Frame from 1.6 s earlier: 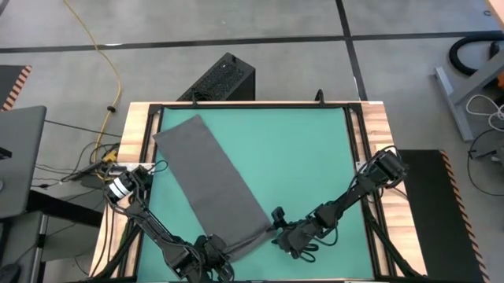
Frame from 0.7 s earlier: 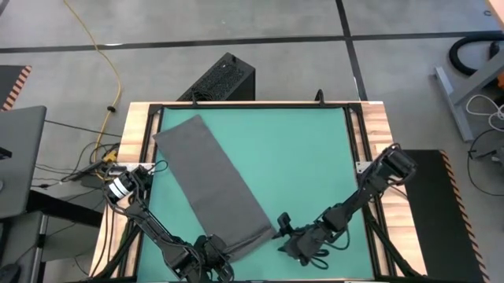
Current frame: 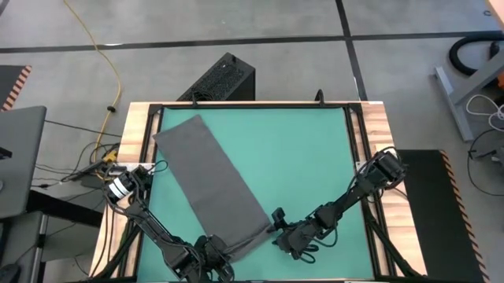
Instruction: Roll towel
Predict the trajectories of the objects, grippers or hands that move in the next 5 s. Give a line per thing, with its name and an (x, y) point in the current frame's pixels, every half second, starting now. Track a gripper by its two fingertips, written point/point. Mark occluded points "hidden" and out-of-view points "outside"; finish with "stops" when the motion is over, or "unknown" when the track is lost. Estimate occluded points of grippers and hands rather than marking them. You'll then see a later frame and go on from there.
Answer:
gray towel: (213, 189) (216, 190) (219, 192) (222, 194) (224, 196) stops
robot's left gripper: (231, 257)/(232, 257) (230, 261)/(234, 266) (239, 258)/(241, 266) (250, 253)/(253, 260) (248, 252)/(251, 259) (248, 248)/(250, 256) stops
robot's right gripper: (272, 242)/(266, 231) (267, 237)/(264, 228) (267, 231)/(266, 229) (280, 243)/(280, 242) (280, 242)/(280, 241) (280, 243)/(279, 238) (284, 238)/(282, 231) (293, 254)/(286, 245) (279, 255)/(274, 247) (277, 253)/(272, 245) (276, 252)/(271, 244)

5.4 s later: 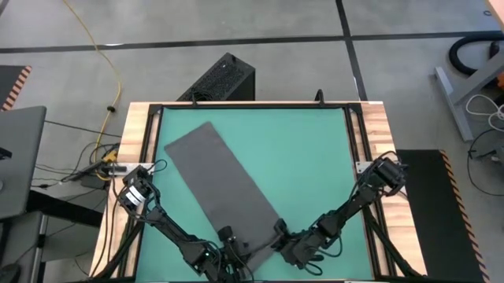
robot's left gripper: (248, 246)/(251, 253) (255, 249)/(256, 258) (254, 253)/(255, 261) (255, 260)/(256, 265) (253, 256)/(253, 256) (252, 255)/(252, 255) (253, 257)/(253, 257) (252, 259)/(252, 259) (253, 260)/(253, 260) (253, 261)/(253, 261) (259, 260)/(259, 260)
robot's right gripper: (273, 247)/(272, 244) (278, 252)/(277, 251) (269, 239)/(269, 238) (273, 242)/(272, 240) (283, 241)/(280, 236) (291, 233)/(288, 227) (292, 252)/(288, 245) (283, 255)/(276, 246) (280, 250)/(274, 243) (278, 247)/(274, 241) (276, 243)/(276, 242)

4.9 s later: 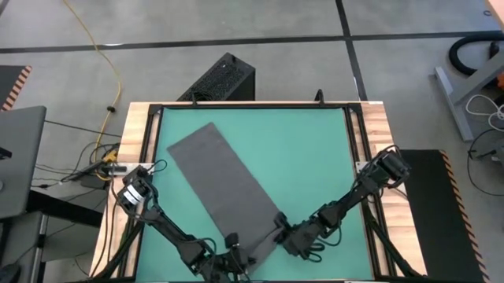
gray towel: (228, 197) (231, 200) (230, 200) (229, 202) (228, 203) (224, 200) (220, 189) stops
robot's left gripper: (257, 261)/(257, 261) (254, 254)/(254, 254) (254, 253)/(255, 260) (251, 261)/(253, 268) (251, 261)/(253, 267) (245, 249)/(247, 255) (247, 249)/(249, 255) (239, 239)/(240, 242) (234, 239)/(234, 239) (228, 236)/(228, 236) (227, 237)/(227, 237)
robot's right gripper: (276, 241)/(275, 240) (286, 252)/(285, 251) (279, 251)/(279, 250) (271, 251)/(271, 250) (268, 242)/(267, 241) (264, 237)/(264, 236) (255, 226)/(254, 225) (255, 227)/(255, 226) (254, 229)/(253, 224) (268, 238)/(263, 230) (264, 232)/(260, 224)

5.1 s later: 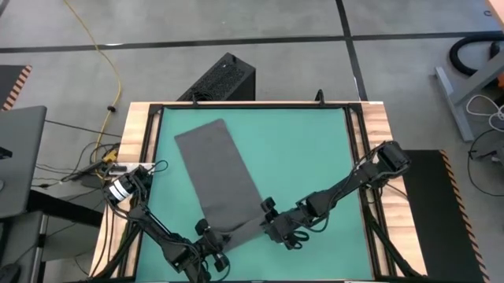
gray towel: (222, 186) (222, 186) (223, 186) (225, 191) (228, 195) (227, 193) stops
robot's left gripper: (227, 237)/(227, 237) (227, 237)/(227, 237) (228, 237)/(228, 237) (229, 237)/(229, 237) (233, 255)/(233, 255) (231, 251)/(231, 251) (229, 245)/(229, 245) (225, 247)/(226, 249) (219, 237)/(222, 245) (233, 244)/(234, 255) (240, 244)/(241, 248)
robot's right gripper: (264, 232)/(260, 224) (266, 232)/(259, 219) (267, 229)/(261, 217) (267, 226)/(266, 225) (270, 232)/(270, 232) stops

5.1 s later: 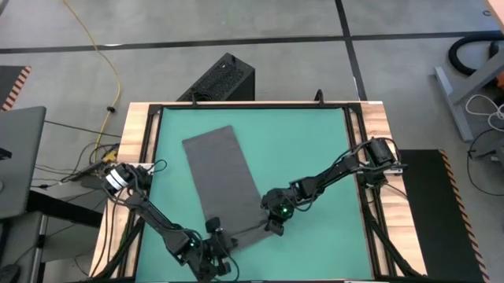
gray towel: (226, 191) (226, 191) (226, 190) (226, 189) (226, 189) (226, 189) (231, 192) (237, 195) (239, 200) (239, 205) (239, 205)
robot's left gripper: (238, 241)/(239, 244) (233, 235)/(233, 235) (230, 232)/(230, 232) (230, 232)/(230, 232) (229, 233)/(229, 233) (228, 231)/(228, 231) (229, 227)/(230, 228) (233, 226)/(234, 231) (235, 240)/(235, 241) (234, 248)/(234, 248) (236, 239)/(236, 241)
robot's right gripper: (268, 230)/(269, 228) (266, 229)/(267, 225) (267, 229)/(267, 222) (267, 236)/(264, 226) (265, 231)/(261, 219) (266, 229)/(266, 227) (271, 241)/(271, 240) (270, 243)/(270, 242) (273, 249)/(273, 248) (273, 251)/(274, 250) (274, 245)/(274, 244)

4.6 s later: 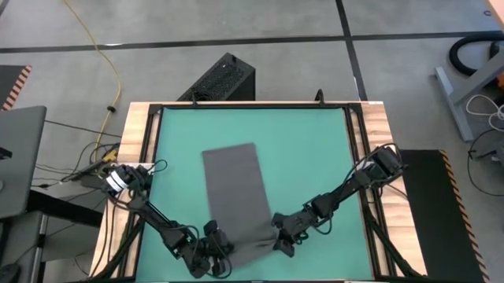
gray towel: (239, 206) (239, 204) (239, 203) (239, 202) (239, 201) (239, 200) (239, 200) (239, 199) stops
robot's left gripper: (234, 249)/(234, 249) (236, 237)/(237, 240) (235, 228)/(237, 233) (243, 240)/(243, 246) (243, 240)/(244, 245) (243, 243)/(243, 247) (243, 247)/(243, 247) (241, 239)/(241, 239) (242, 233)/(242, 233) stops
robot's right gripper: (274, 250)/(274, 249) (274, 244)/(274, 243) (274, 235)/(274, 234) (273, 233)/(274, 233) (273, 231)/(273, 231) (271, 227)/(272, 226) (269, 224)/(271, 223) (274, 241)/(277, 237) (289, 238)/(290, 232) (281, 244)/(277, 233) (273, 247)/(268, 233)

